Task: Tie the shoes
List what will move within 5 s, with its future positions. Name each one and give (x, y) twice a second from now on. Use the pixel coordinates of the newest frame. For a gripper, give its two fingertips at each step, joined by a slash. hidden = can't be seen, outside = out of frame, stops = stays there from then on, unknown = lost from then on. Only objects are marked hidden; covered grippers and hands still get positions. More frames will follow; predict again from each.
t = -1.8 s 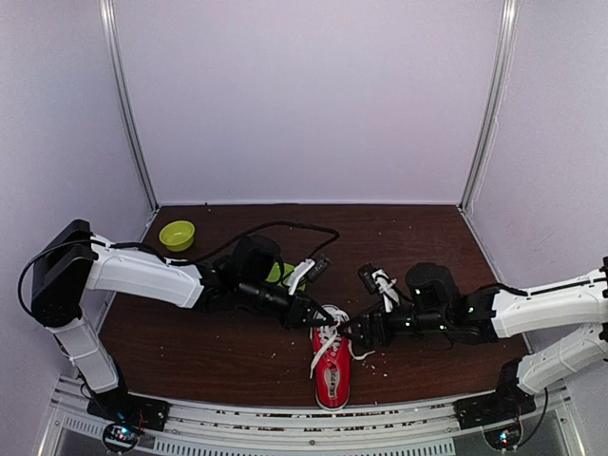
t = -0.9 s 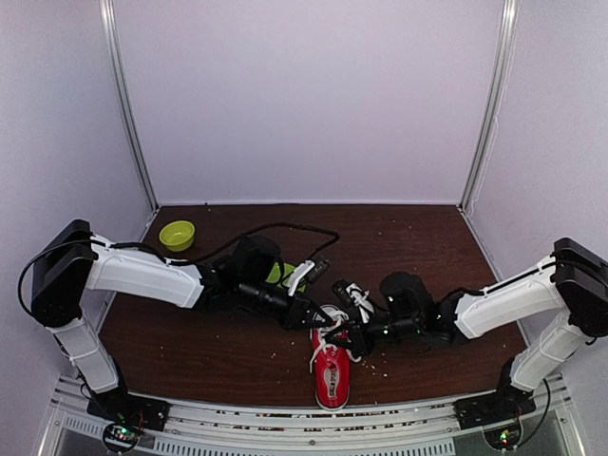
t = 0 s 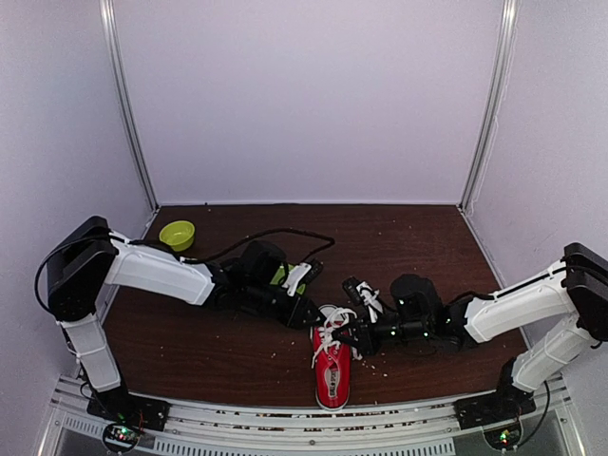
left gripper: (324, 322)/(326, 319) (328, 328)/(330, 322) (332, 334)/(333, 326) (331, 341)/(334, 331) (329, 338)/(330, 328) (326, 331)/(326, 328) (320, 327)/(320, 324) (309, 312)/(310, 309) (316, 309)/(317, 306) (323, 305)/(324, 302) (323, 305)/(324, 302)
right gripper: (333, 337)/(333, 333) (336, 336)/(336, 331) (337, 333)/(337, 329) (338, 333)/(338, 329) (340, 333)/(340, 329) (348, 338)/(348, 335) (355, 341)/(355, 337) (352, 338)/(352, 334) (316, 361)/(315, 357) (333, 311)/(332, 307) (321, 307)/(321, 302)

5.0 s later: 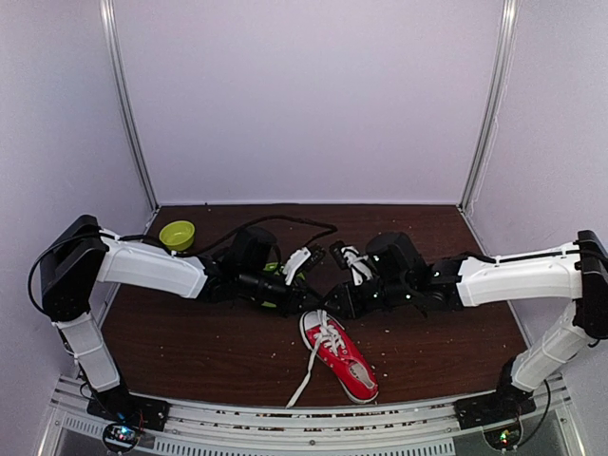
left gripper: (323, 305)/(324, 302) (325, 303)/(326, 300) (318, 332)/(323, 326) (317, 348)/(322, 341) (300, 360)/(302, 356) (303, 358)/(305, 353) (308, 345)/(310, 340) (296, 349)/(297, 344) (299, 348)/(300, 343) (314, 339)/(315, 334) (314, 340)/(315, 335)
right gripper: (321, 307)/(321, 302) (323, 309)/(324, 304) (329, 304)/(329, 300) (338, 300)/(338, 295) (378, 301)/(378, 295) (407, 318)/(407, 313) (410, 323)/(410, 319) (415, 323)/(415, 318) (406, 311)/(406, 306) (375, 284)/(375, 280) (349, 311)/(350, 306)

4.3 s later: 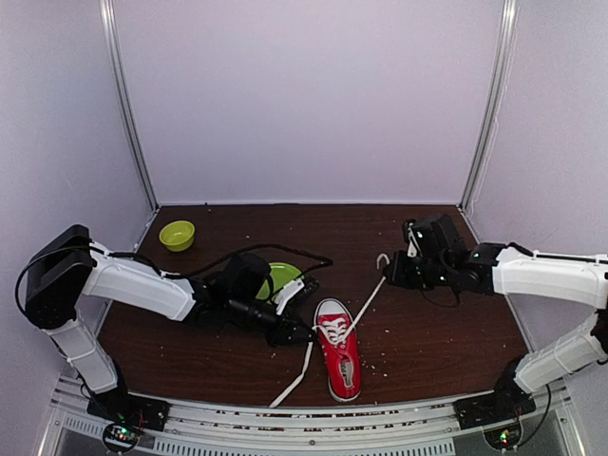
left gripper: (314, 338)/(315, 333) (314, 340)/(315, 335) (314, 341)/(315, 336) (313, 343)/(314, 338) (302, 341)/(307, 334) (296, 343)/(303, 335) (289, 335)/(291, 331) (292, 333)/(293, 329) (351, 352)/(352, 348) (329, 331)/(331, 327) (330, 327)/(331, 324)
right gripper: (384, 276)/(384, 271) (358, 302)/(358, 297) (332, 328)/(333, 324) (325, 334)/(326, 328) (322, 336)/(322, 331) (324, 337)/(324, 332) (325, 334)/(325, 329) (330, 330)/(330, 326) stops

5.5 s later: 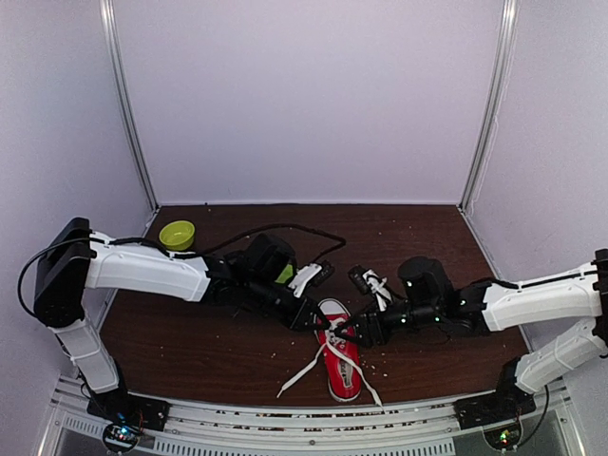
left gripper: (328, 328)/(330, 325) (326, 328)/(328, 326) (326, 329)/(328, 326) (327, 330)/(329, 327) (316, 361)/(320, 356) (313, 344)/(316, 337) (325, 338)/(329, 333) (329, 344)/(332, 340) (328, 347)/(331, 343) (325, 348)/(328, 344) (323, 343)/(327, 339)
right gripper: (336, 335)/(336, 330) (347, 361)/(347, 356) (348, 368)/(348, 364) (354, 352)/(354, 348) (344, 340)/(344, 336) (345, 348)/(345, 344) (345, 349)/(345, 345) (344, 349)/(344, 345) (343, 349)/(343, 345) stops

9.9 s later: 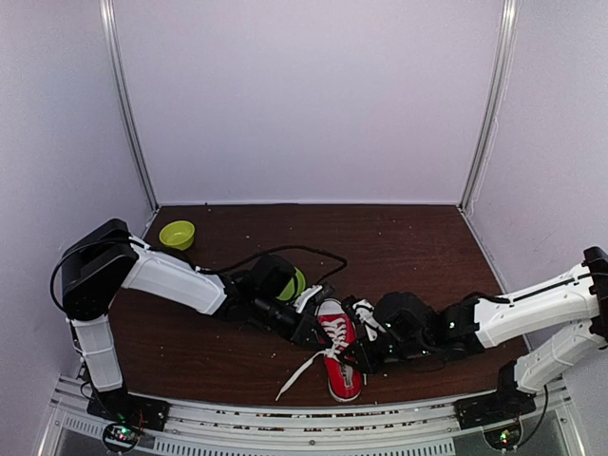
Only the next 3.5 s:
left gripper: (329, 348)/(333, 344) (325, 347)/(328, 343) (317, 346)/(320, 342) (307, 344)/(308, 340) (299, 339)/(301, 335) (297, 337)/(299, 333) (291, 306)/(296, 300) (198, 248)/(202, 237)
right gripper: (340, 361)/(340, 353) (345, 355)/(345, 351) (357, 351)/(357, 346) (368, 350)/(369, 345) (373, 351)/(374, 346) (373, 349)/(374, 344) (368, 326)/(367, 319) (408, 273)/(405, 263)

